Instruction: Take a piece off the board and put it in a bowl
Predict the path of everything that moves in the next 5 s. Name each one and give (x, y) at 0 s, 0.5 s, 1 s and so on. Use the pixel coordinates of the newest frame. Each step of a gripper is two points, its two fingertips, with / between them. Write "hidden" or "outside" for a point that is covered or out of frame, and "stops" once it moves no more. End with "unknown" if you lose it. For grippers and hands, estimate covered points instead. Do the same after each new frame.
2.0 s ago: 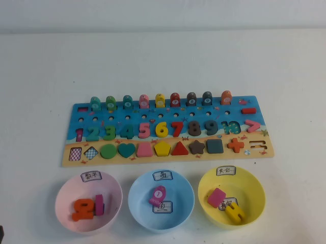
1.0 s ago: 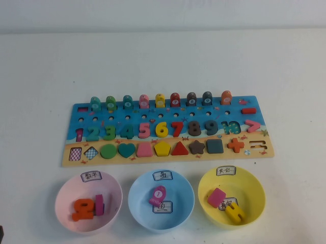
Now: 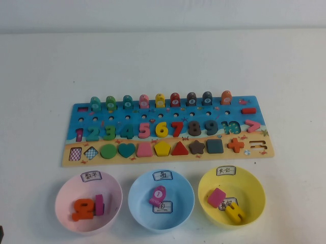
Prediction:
robot's right gripper: outside outside outside (300, 160)/(300, 160) (251, 143)/(251, 143) (240, 128)/(249, 127) (245, 128)/(263, 125) (247, 127)/(265, 125) (247, 129)/(264, 126) (244, 126)/(261, 124) (246, 126)/(260, 124)

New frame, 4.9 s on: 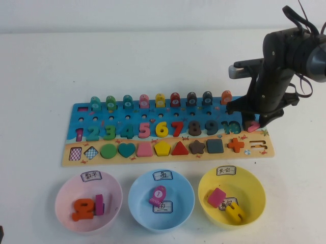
pink greater-than sign piece: (253, 126) (253, 126) (253, 126) (254, 118) (254, 123) (249, 171) (239, 192) (241, 203) (243, 207) (243, 201) (243, 198)
robot's right gripper: (246, 126)/(260, 124) (247, 125)/(259, 124) (248, 125)/(260, 124) (249, 117)/(262, 115) (248, 117)/(261, 113) (247, 174)/(262, 168) (235, 189)/(249, 184) (236, 198)/(250, 193) (238, 205)/(253, 199) (233, 188)/(245, 184) (272, 188)/(272, 188)

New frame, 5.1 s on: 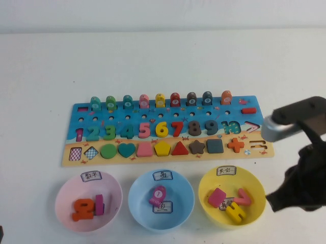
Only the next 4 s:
robot's right gripper: (282, 196)/(282, 196) (310, 232)/(310, 232) outside outside outside outside outside stops

